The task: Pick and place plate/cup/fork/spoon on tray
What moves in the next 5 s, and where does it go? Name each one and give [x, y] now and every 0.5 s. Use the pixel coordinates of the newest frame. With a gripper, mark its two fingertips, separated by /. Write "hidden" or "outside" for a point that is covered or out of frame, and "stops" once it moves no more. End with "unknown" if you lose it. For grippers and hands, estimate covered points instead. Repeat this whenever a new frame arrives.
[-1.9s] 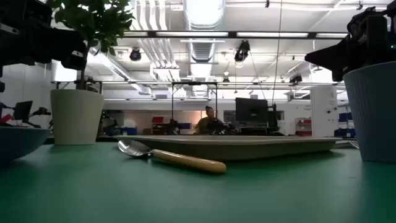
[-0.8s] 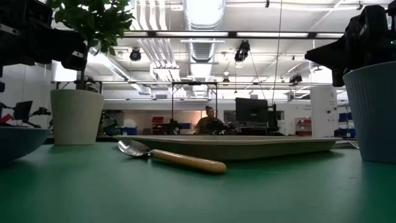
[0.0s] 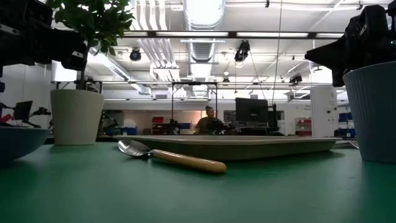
robot's left gripper: [85, 47]/[85, 47] [86, 27]/[86, 27] outside outside outside outside [101, 18]/[101, 18] [36, 78]/[36, 78] outside [36, 123]/[23, 122] [18, 145]/outside
robot's right gripper: [307, 59]/[307, 60] [307, 59]/[307, 60] [307, 59]/[307, 60] [307, 59]/[307, 60] [307, 59]/[307, 60] [306, 48]/[306, 49] [311, 21]/[311, 22] [308, 22]/[308, 22] [306, 27]/[306, 27] stops

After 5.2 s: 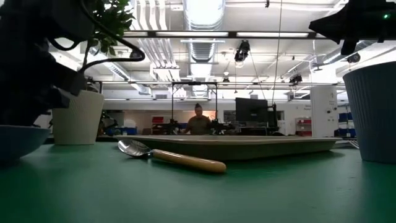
blue plate: [6, 143] [21, 123] [66, 39] [178, 32] [195, 88] [195, 114] [198, 119] [202, 125] [206, 129] [201, 124] [198, 123]
robot's left gripper: [8, 149]/outside [17, 127]/[17, 127] [79, 54]/[79, 54] [133, 42]/[133, 42] [148, 88]/[148, 88] [149, 115]/[149, 115] [148, 115]/[148, 115] [146, 118]/[152, 116] [177, 92]/[184, 87] [174, 130]/[175, 130] [165, 130]/[165, 130]

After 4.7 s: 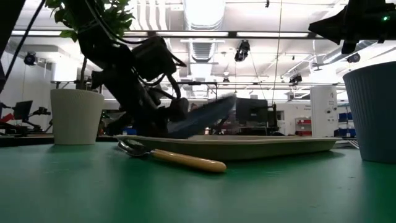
blue plate: [197, 120] [199, 125] [200, 131] [202, 136] stops
blue ribbed cup: [385, 113] [385, 113] [385, 113] [385, 113] [385, 113] [385, 113] [385, 113] [384, 113] [356, 85] [297, 72] [276, 92]
robot's left gripper: [166, 140]/[166, 140] [165, 123]/[165, 123] [172, 85]/[172, 85] [170, 42]/[170, 42] [163, 21]/[163, 21] [163, 14]/[163, 14] [166, 2]/[166, 2] outside outside outside outside
robot's right gripper: [306, 29]/[306, 30] [306, 29]/[306, 30] [305, 13]/[304, 14] outside outside outside outside/[395, 46] [393, 81]/[386, 84] [368, 49]/[368, 49] [280, 34]/[280, 34] [263, 75]/[263, 75]

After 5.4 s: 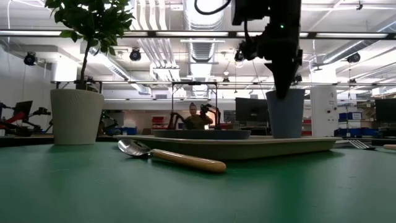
spoon with wooden handle: [171, 157] [171, 157] [171, 157] [171, 157] [171, 157] [171, 157] [171, 157] [171, 157] [171, 157] [171, 157] [166, 146]
robot's left gripper: outside outside outside outside [150, 17]/[150, 17] [136, 61]/[136, 61] [111, 121]/[111, 121] [119, 126]/[121, 126] [123, 136]/[125, 136] [125, 137]/[127, 135] [130, 151]/[133, 151]
robot's right gripper: [278, 97]/[278, 97] [272, 94]/[274, 94] [254, 39]/[258, 45] [276, 1]/[275, 12] outside [258, 8]/[257, 10] [289, 2]/[288, 4] [297, 1]/[295, 4] stops

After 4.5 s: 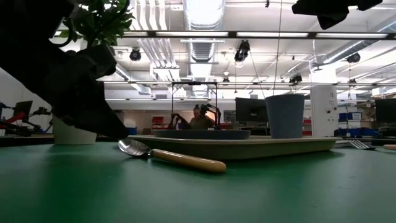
spoon with wooden handle: [171, 157] [166, 146] [180, 142] [196, 134] [188, 146] [183, 159] [183, 159] [183, 159] [183, 159] [181, 157] [179, 149]
robot's left gripper: [125, 137]/[127, 135] [130, 151]/[133, 151] [130, 146]/[130, 146] [139, 85]/[139, 85] [140, 53]/[140, 53] [125, 95]/[125, 95] [122, 106]/[106, 97] [147, 111]/[133, 120] [143, 134]/[128, 147] [147, 141]/[139, 158] [141, 146]/[141, 147]
robot's right gripper: [297, 2]/[295, 4] [296, 2]/[295, 4] [297, 2]/[295, 5] [296, 3]/[294, 7] [266, 9]/[263, 25] [226, 14]/[226, 34] [232, 4]/[229, 26] [260, 25]/[255, 42] [260, 33]/[256, 47] [259, 31]/[255, 46] [258, 30]/[254, 45]

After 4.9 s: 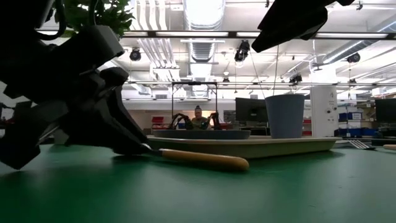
spoon with wooden handle: [180, 155] [174, 122] [168, 88] [166, 76] [165, 79] [167, 83] [185, 84] [213, 70] [242, 15] [235, 5] [224, 3]
robot's left gripper: [141, 148]/[139, 152] [113, 119]/[113, 119] [122, 77]/[122, 77] [126, 77]/[126, 77] [127, 78]/[127, 78] [128, 78]/[128, 78] [133, 62]/[126, 58] [134, 20]/[123, 8] [150, 7]/outside outside outside
robot's right gripper: [259, 31]/[255, 46] [250, 28]/[250, 47] outside/[204, 23] [181, 45]/[187, 69] [184, 71]/[187, 84] [187, 87]/[188, 88] [195, 90]/[195, 92] [250, 77]/[250, 78] [248, 28]/[248, 29] [232, 19]/[234, 20] [214, 10]/[216, 11]

